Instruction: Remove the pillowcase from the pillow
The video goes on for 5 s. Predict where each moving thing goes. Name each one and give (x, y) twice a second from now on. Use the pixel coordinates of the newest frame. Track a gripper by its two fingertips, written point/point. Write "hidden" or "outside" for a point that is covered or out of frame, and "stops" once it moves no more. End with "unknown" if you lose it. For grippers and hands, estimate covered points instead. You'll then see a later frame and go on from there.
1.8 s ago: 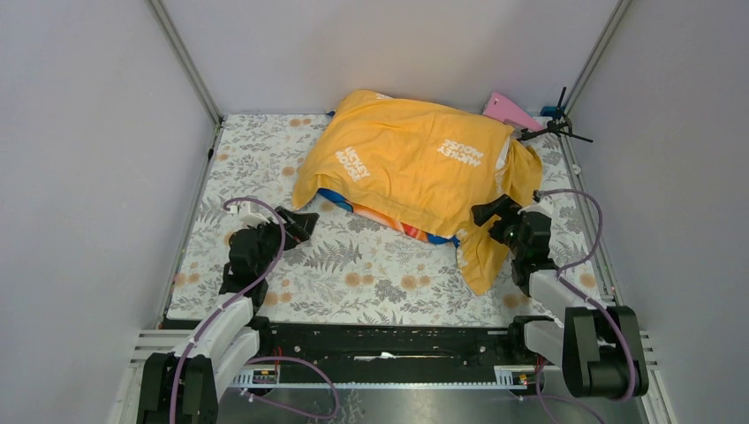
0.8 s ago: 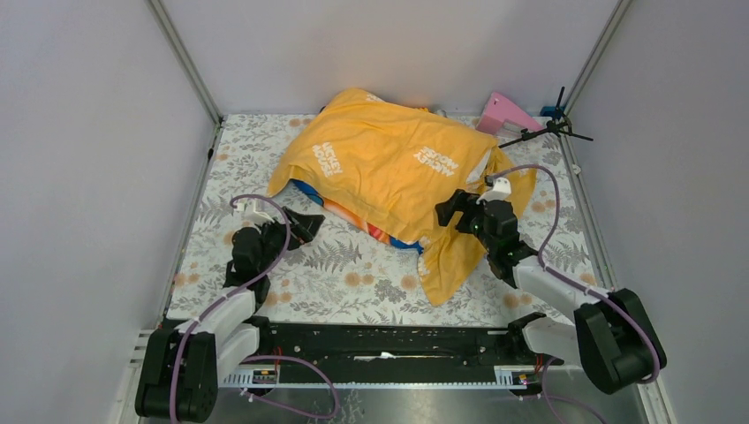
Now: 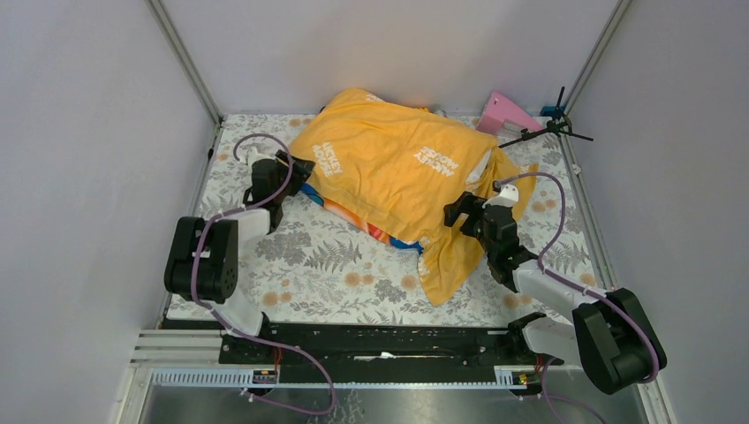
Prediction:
yellow pillowcase: (403, 182) (403, 182) (403, 182) (403, 182) (403, 181) (376, 199) (370, 203) stops
white pillow with yellow-green band: (392, 166) (392, 166) (392, 166) (392, 166) (390, 166) (360, 187) (353, 191) stops
robot's left gripper: (304, 174)/(313, 163) (280, 172)/(280, 171) (248, 206)/(257, 184) (293, 188)/(307, 164) (302, 170)/(302, 170) (253, 192)/(259, 180) (347, 173)/(370, 171) (415, 208)/(433, 219) (404, 209)/(405, 209) (393, 206)/(394, 207) (384, 205)/(385, 205)
robot's right gripper: (446, 206)/(473, 213) (445, 207)/(472, 215) (445, 207)/(472, 215) (445, 207)/(472, 215) (445, 207)/(472, 215) (447, 206)/(474, 215) (445, 208)/(472, 216) (450, 203)/(477, 212) (440, 208)/(467, 214) (418, 212)/(442, 215) (425, 209)/(452, 214)

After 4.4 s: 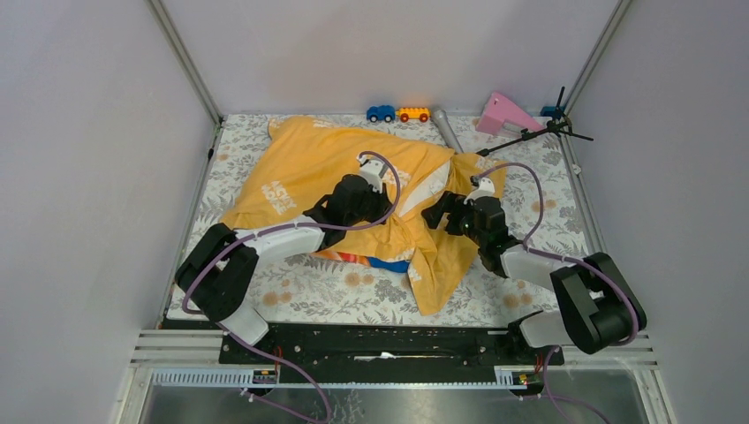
robot's left gripper: (393, 206)/(394, 206) (388, 206)/(389, 206) (372, 200)/(373, 200) (371, 199)/(372, 199) (372, 199)/(372, 199) (372, 199)/(373, 199) (375, 201)/(375, 201) (384, 205)/(386, 205) (404, 214)/(428, 227) (411, 221)/(411, 221) (392, 218)/(393, 218)
robot's right gripper: (422, 211)/(446, 215) (422, 207)/(449, 211) (447, 225)/(476, 234) (443, 172)/(473, 182) (433, 190)/(462, 203) (414, 199)/(443, 211) (430, 232)/(459, 243) (430, 246)/(446, 250) (438, 253)/(438, 253) (439, 259)/(440, 259) (428, 263)/(431, 264)

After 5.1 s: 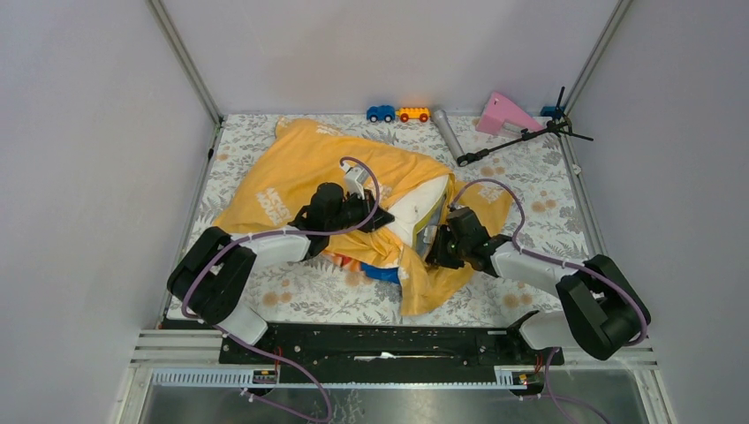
yellow pillowcase: (365, 210) (364, 211) (363, 212) (363, 215) (362, 216) (362, 217) (388, 204) (395, 200) stops
white pillow with yellow-green band: (349, 198) (347, 198) (346, 199) (344, 199) (342, 198) (339, 197) (371, 176) (379, 176) stops
robot's left gripper: (393, 217)/(394, 217) (397, 215)/(398, 215) (398, 218)/(398, 218) (407, 217)/(424, 226) (395, 274)/(425, 286) (386, 288)/(395, 290) (355, 246)/(355, 245) (338, 242)/(350, 240) (353, 236)/(374, 240) (384, 225)/(408, 236) (342, 229)/(364, 226)
robot's right gripper: (426, 260)/(433, 261) (417, 219)/(445, 224) (410, 209)/(430, 222) (409, 216)/(410, 216) (410, 215)/(410, 215) (411, 214)/(412, 214) (435, 204)/(435, 204) (445, 202)/(445, 202) stops

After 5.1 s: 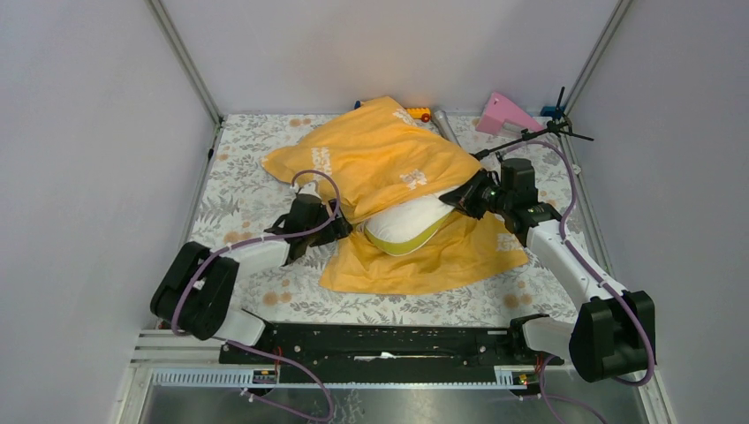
yellow pillowcase: (394, 198) (392, 197) (392, 198) (389, 199) (374, 205) (359, 213) (355, 219) (354, 218) (348, 209) (348, 210) (343, 219)
white pillow with yellow-green band: (379, 176) (379, 176) (379, 176) (377, 175) (363, 177) (355, 185) (354, 190) (353, 188) (352, 182) (355, 184) (359, 195)
robot's left gripper: (330, 234)/(351, 227) (343, 226)/(369, 226) (401, 207)/(433, 227) (411, 214)/(415, 217) (386, 215)/(387, 216) (371, 217)/(372, 218) (368, 218)/(369, 218) (349, 201)/(350, 202) (344, 186)/(345, 187) (349, 191)/(351, 192) (341, 196)/(343, 196)
robot's right gripper: (442, 198)/(442, 199) (443, 195)/(443, 195) (440, 194)/(440, 194) (435, 191)/(445, 203) (434, 190)/(451, 209) (436, 188)/(454, 208) (435, 185)/(452, 206) (451, 196)/(470, 209) (439, 207)/(454, 207) (433, 199)/(439, 200) (415, 180)/(415, 180)

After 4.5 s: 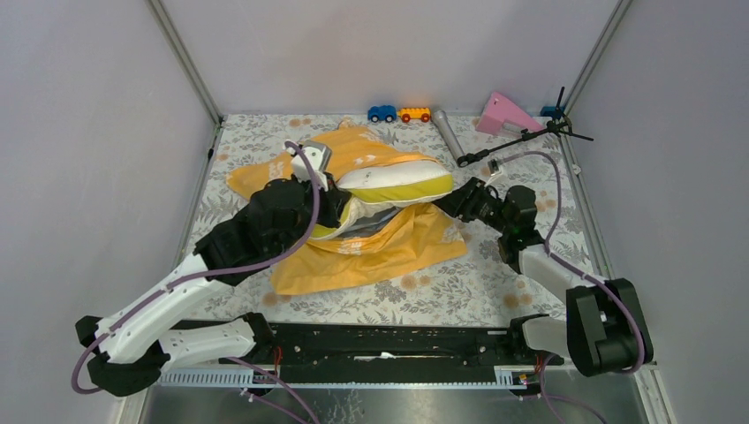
yellow pillowcase: (348, 211) (343, 219) (340, 226) (344, 227) (347, 217) (337, 205) (336, 205) (336, 205) (333, 207) (334, 226) (332, 227)
white pillow with yellow-green band: (355, 185) (359, 195) (365, 204) (378, 207) (388, 207) (390, 217) (390, 217) (390, 217) (395, 217) (406, 223) (401, 219)
robot's left gripper: (349, 192)/(350, 192) (341, 196)/(342, 196) (350, 197)/(351, 197) (385, 211)/(386, 211) (409, 201)/(410, 201) (358, 183)/(393, 188) (354, 202)/(388, 208) (359, 223)/(387, 227) (340, 225)/(340, 225) (294, 223)/(294, 223) (307, 220)/(310, 218)
robot's right gripper: (431, 198)/(436, 199) (413, 182)/(413, 182) (412, 192)/(424, 200) (453, 149)/(471, 166) (468, 163)/(490, 179) (464, 189)/(486, 204) (445, 227)/(468, 239) (431, 240)/(455, 252) (449, 236)/(449, 236) (482, 227)/(482, 227) (463, 214)/(467, 216)

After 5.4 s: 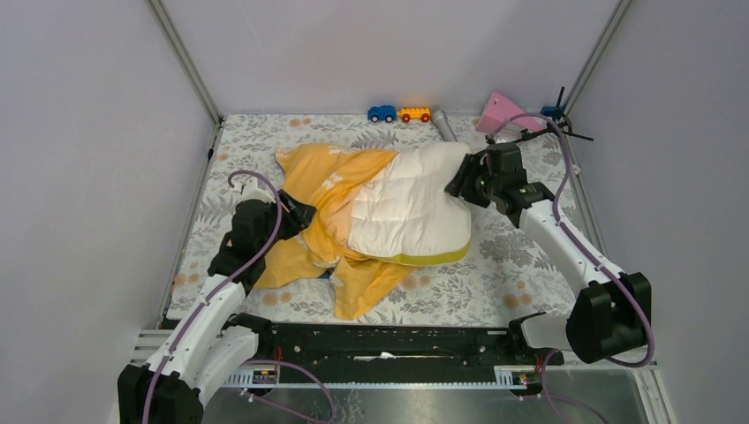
yellow pillowcase: (328, 224) (328, 224) (328, 224) (329, 224) (330, 223) (332, 221) (350, 223) (349, 244) (344, 253) stops
white pillow with yellow-green band: (391, 207) (394, 213) (394, 213) (393, 211) (393, 211) (393, 210) (421, 206) (423, 221) (420, 232) stops
robot's left gripper: (302, 214)/(314, 208) (286, 217)/(311, 201) (283, 225)/(306, 205) (288, 239)/(308, 216) (287, 267)/(296, 242) (293, 262)/(294, 257) (253, 226)/(254, 225) (215, 242)/(215, 242) (236, 223)/(261, 197) (331, 233)/(358, 228) (356, 247)/(385, 252)
robot's right gripper: (444, 188)/(462, 194) (436, 192)/(466, 197) (425, 246)/(457, 244) (432, 239)/(432, 239) (433, 238)/(433, 238) (437, 234)/(437, 234) (483, 217)/(483, 217) (502, 222)/(502, 222) (456, 218)/(487, 221) (425, 241)/(456, 237) (434, 243)/(434, 243)

